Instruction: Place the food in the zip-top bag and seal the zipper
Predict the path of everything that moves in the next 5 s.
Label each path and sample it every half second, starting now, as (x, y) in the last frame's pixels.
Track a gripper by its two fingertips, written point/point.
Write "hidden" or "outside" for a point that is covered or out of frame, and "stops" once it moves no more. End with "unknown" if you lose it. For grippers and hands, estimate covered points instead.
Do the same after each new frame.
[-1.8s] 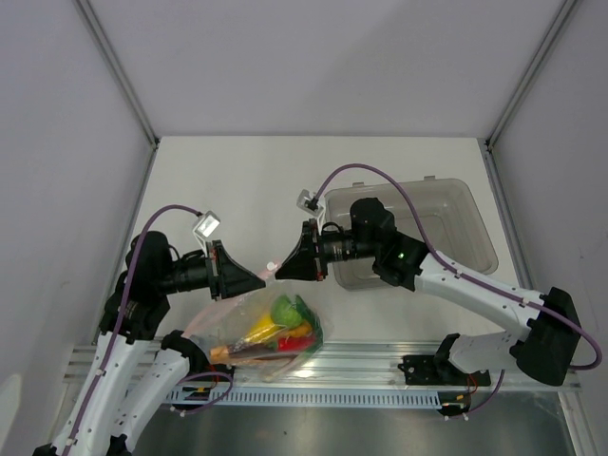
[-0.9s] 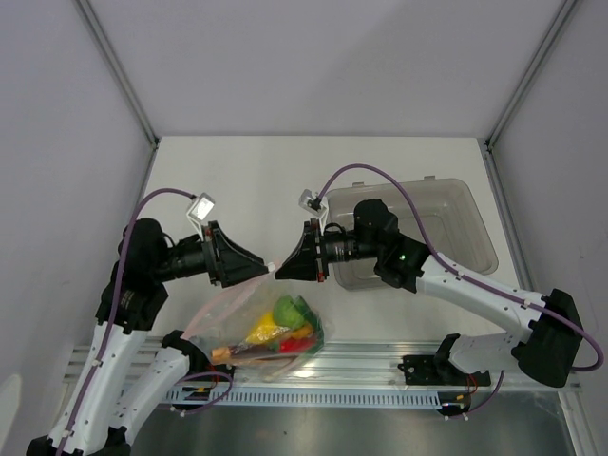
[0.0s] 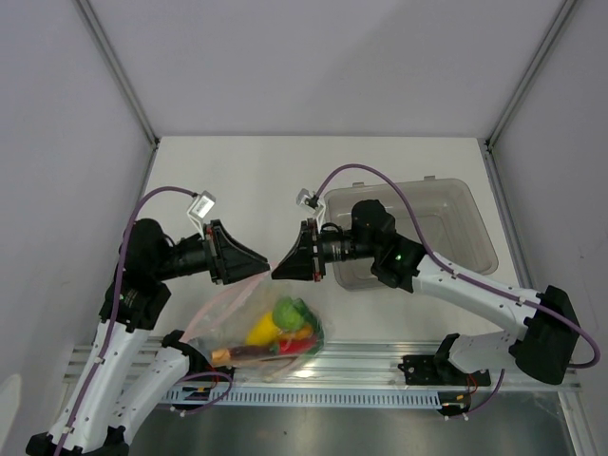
clear zip-top bag of food: (259, 326) (258, 326) (259, 326) (259, 326) (262, 325) (260, 328) (259, 331) (259, 332) (258, 332) (264, 327) (273, 318)
robot's left gripper: (267, 260)/(269, 265) (268, 262)/(269, 265) (268, 263)/(268, 263) (268, 263)/(268, 263) (267, 267)/(267, 267) (264, 279)/(264, 279) (264, 281)/(264, 281) (264, 282)/(264, 282) (264, 282)/(264, 282) (263, 280)/(263, 280) (256, 278)/(256, 278)
robot's right gripper: (271, 275)/(271, 275) (269, 273)/(269, 273) (269, 273)/(269, 273) (269, 272)/(269, 272) (275, 266)/(275, 266) (286, 248)/(286, 248) (275, 267)/(275, 259) (272, 281)/(271, 276) (265, 283)/(265, 283) (271, 273)/(271, 273) (285, 254)/(285, 254)

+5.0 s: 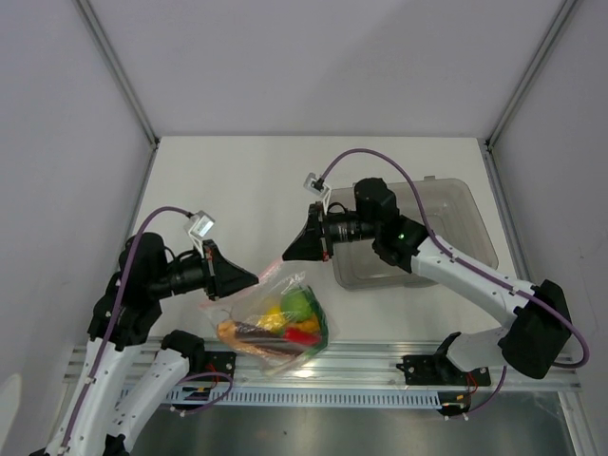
clear zip-top bag of food: (273, 318) (278, 316) (278, 314) (278, 313) (280, 309) (283, 304) (287, 299) (292, 309) (307, 310) (311, 306) (312, 305)
robot's left gripper: (257, 278)/(257, 278) (242, 281)/(243, 281) (228, 286)/(229, 286) (221, 289)/(222, 290) (216, 293)/(219, 294) (211, 298)/(214, 299) (200, 288)/(216, 290) (200, 257)/(229, 261) (214, 250)/(239, 268) (228, 270)/(245, 289) (222, 275)/(243, 282)
robot's right gripper: (284, 255)/(284, 255) (290, 249)/(290, 249) (291, 247)/(291, 247) (290, 245)/(290, 245) (292, 240)/(292, 240) (294, 234)/(294, 234) (292, 239)/(292, 239) (296, 255)/(296, 255) (310, 268)/(310, 268) (313, 269)/(313, 269) (318, 266)/(318, 266)

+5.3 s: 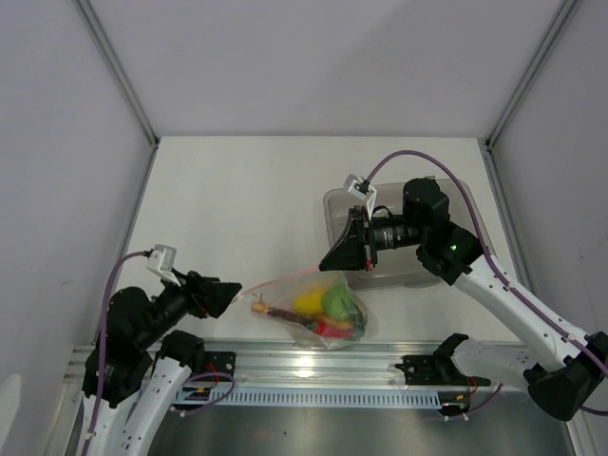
clear zip-top bag of food: (312, 305) (313, 304) (316, 298) (316, 298) (317, 296) (318, 294) (318, 294) (317, 294) (313, 296) (308, 299) (308, 296)
robot's left gripper: (219, 278)/(239, 283) (233, 284)/(249, 293) (238, 285)/(251, 293) (239, 279)/(251, 285) (242, 279)/(253, 283) (242, 269)/(255, 275) (246, 268)/(256, 272) (251, 269)/(252, 270) (250, 277)/(250, 277) (252, 284)/(253, 284) (255, 287)/(255, 287)
robot's right gripper: (320, 265)/(320, 265) (321, 263)/(321, 263) (322, 260)/(322, 260) (321, 260)/(321, 260) (323, 255)/(323, 255) (325, 249)/(325, 249) (325, 250)/(325, 250) (325, 249)/(325, 249) (325, 247)/(325, 247) (318, 243)/(325, 231) (277, 262)/(280, 238)

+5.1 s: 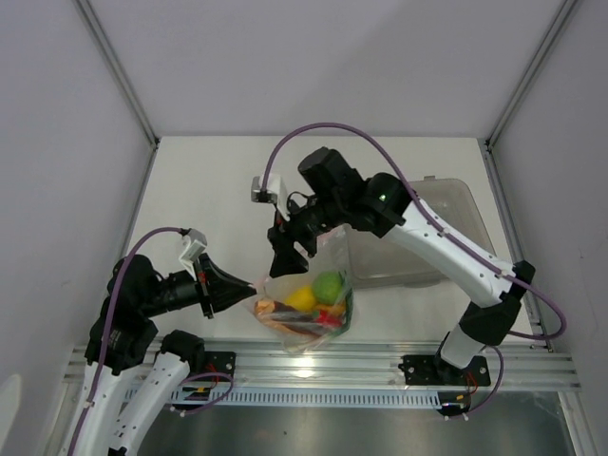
clear zip-top bag of food: (308, 295) (306, 295) (306, 295) (303, 296) (300, 296) (298, 296) (297, 295) (297, 293) (289, 279) (278, 263) (273, 252)
robot's left gripper: (255, 287)/(255, 288) (255, 289)/(256, 289) (256, 290)/(256, 290) (254, 289)/(254, 290) (244, 288)/(245, 289) (236, 288)/(237, 289) (231, 288)/(231, 288) (210, 273)/(236, 291) (169, 262)/(202, 265) (167, 259)/(201, 262) (174, 257)/(207, 259)
robot's right gripper: (271, 273)/(274, 249) (266, 281)/(267, 258) (262, 283)/(262, 274) (264, 282)/(264, 282) (260, 279)/(260, 279) (258, 278)/(258, 278) (257, 278)/(257, 278) (260, 273)/(260, 273) (248, 248)/(248, 248) (237, 221)/(237, 221) (243, 205)/(243, 205)

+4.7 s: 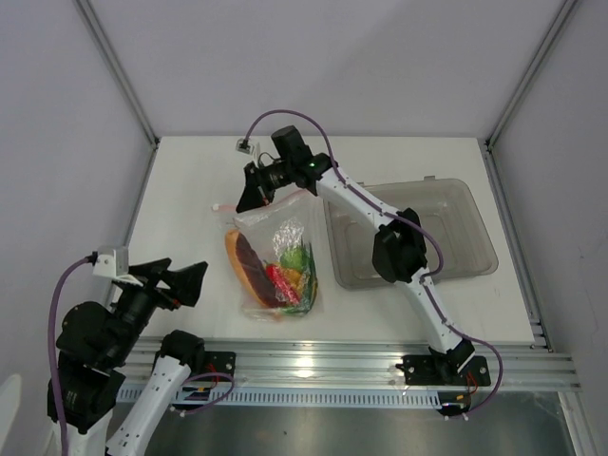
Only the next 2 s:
robot's left gripper: (170, 258)/(203, 261) (181, 256)/(213, 257) (184, 258)/(215, 259) (192, 271)/(221, 271) (228, 267)/(251, 264)
robot's right gripper: (238, 211)/(238, 211) (249, 201)/(249, 201) (250, 200)/(260, 198) (266, 174)/(289, 170) (329, 197)/(362, 192)

